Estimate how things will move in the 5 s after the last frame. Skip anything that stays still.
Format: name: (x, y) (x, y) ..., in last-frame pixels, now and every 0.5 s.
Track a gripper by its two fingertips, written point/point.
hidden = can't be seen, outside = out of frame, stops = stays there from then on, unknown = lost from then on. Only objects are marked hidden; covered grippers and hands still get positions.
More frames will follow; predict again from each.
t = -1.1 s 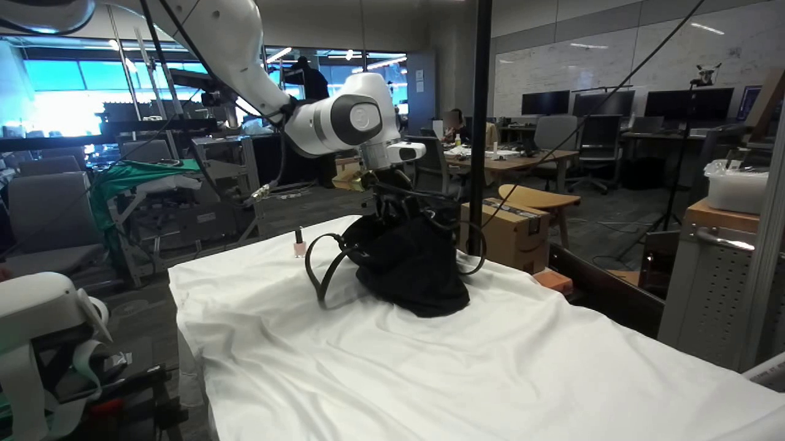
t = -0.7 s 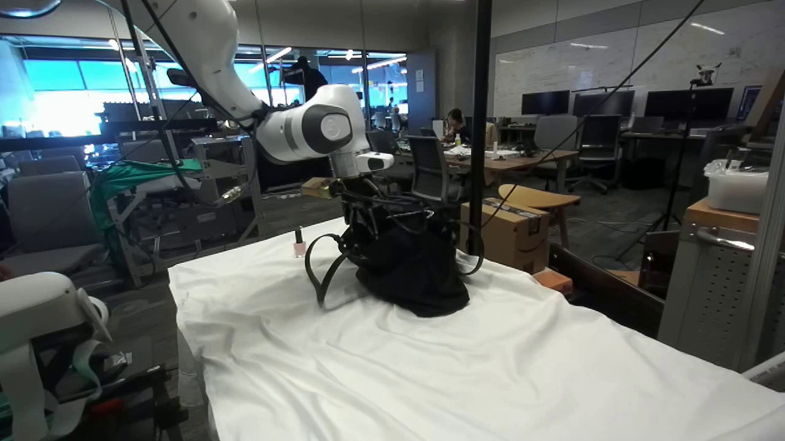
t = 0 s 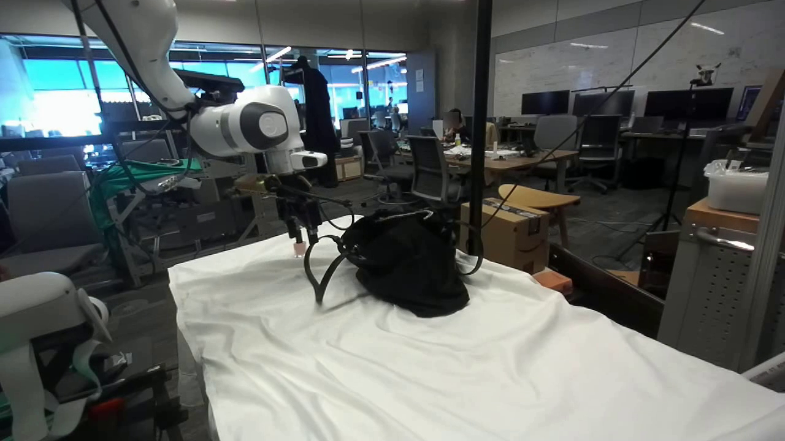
pink nail polish bottle with black cap: (299, 243) (299, 243) (299, 243) (299, 243) (299, 243) (299, 243) (298, 243) (295, 243) (303, 236) (333, 210) (368, 204)
gripper: (315, 243)/(296, 237) (294, 244)/(272, 240) (295, 244)/(269, 241) (304, 243)/(278, 240) (313, 245)/(287, 243) (318, 250)/(292, 247) (313, 251)/(288, 249) (305, 254)/(293, 253) (311, 249)/(300, 249) (342, 222)/(331, 222) (380, 206)/(368, 205)

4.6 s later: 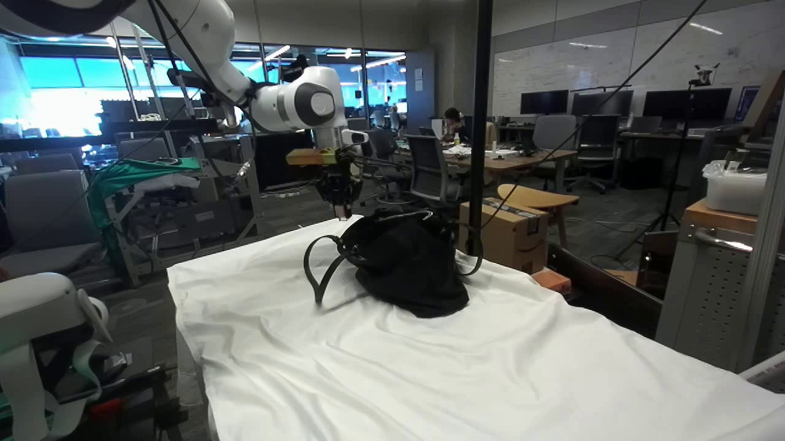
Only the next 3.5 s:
pink nail polish bottle with black cap: (340, 205) (375, 204) (396, 203) hidden hidden hidden hidden hidden
gripper: (350, 216)/(338, 216) (387, 207)/(375, 207) (420, 219)/(407, 218) (439, 222)/(413, 220) (423, 220)/(394, 215) (361, 215)/(337, 209) (292, 226)/(279, 219) (258, 223)/(250, 213)

